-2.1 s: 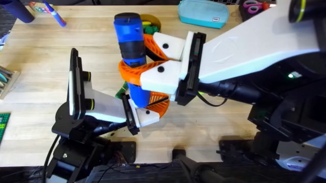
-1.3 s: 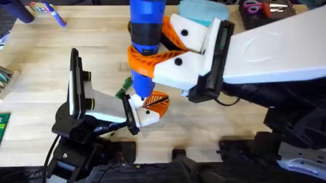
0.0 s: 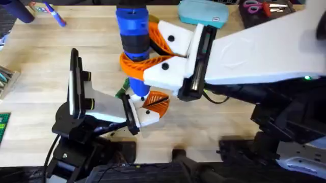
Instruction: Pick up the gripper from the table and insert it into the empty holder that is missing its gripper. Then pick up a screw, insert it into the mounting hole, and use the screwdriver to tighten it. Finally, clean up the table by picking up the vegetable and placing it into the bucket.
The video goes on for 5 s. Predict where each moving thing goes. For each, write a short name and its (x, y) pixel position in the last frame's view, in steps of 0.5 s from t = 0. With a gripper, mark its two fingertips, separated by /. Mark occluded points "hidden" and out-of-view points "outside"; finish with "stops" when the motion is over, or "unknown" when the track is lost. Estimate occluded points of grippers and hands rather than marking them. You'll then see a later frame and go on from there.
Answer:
robot's right gripper: (127, 42)/(127, 41) (126, 42)/(127, 42) (127, 43)/(127, 42) (127, 46)/(127, 45) (126, 46)/(127, 45) (126, 46)/(127, 45) (127, 48)/(127, 47) (129, 50)/(129, 49) (125, 47)/(126, 46) stops

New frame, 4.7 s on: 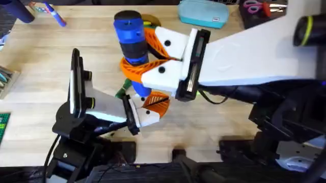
blue electric screwdriver: (135, 55) (134, 50) (134, 53) (134, 53) (134, 54) (134, 54) (134, 55) (134, 57) (131, 59) (135, 55) (141, 50)
robot's right gripper: (127, 49)/(127, 49) (125, 43)/(126, 42) (126, 45)/(126, 44) (128, 43)/(128, 43) (125, 45)/(126, 44) (126, 46)/(126, 45) (126, 47)/(126, 47) (127, 52)/(127, 51) (122, 57)/(122, 56) (125, 48)/(126, 47) (132, 34)/(132, 34)

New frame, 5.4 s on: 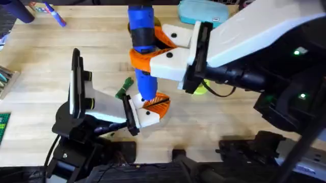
blue electric screwdriver: (145, 50) (143, 49) (140, 48) (139, 47) (138, 46) (138, 46) (138, 47) (138, 48) (137, 51) stops
robot's right gripper: (136, 41)/(136, 40) (129, 33)/(129, 33) (128, 35)/(128, 34) (130, 37)/(130, 36) (129, 34)/(130, 33) (129, 36)/(129, 35) (129, 37)/(129, 37) (129, 38)/(130, 38) (130, 39)/(131, 39) (128, 44)/(128, 43) (127, 53)/(127, 53)

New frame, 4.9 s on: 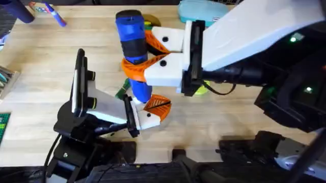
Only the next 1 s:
blue electric screwdriver: (136, 56) (143, 36) (149, 19)
robot's right gripper: (127, 53)/(127, 52) (126, 49)/(126, 49) outside

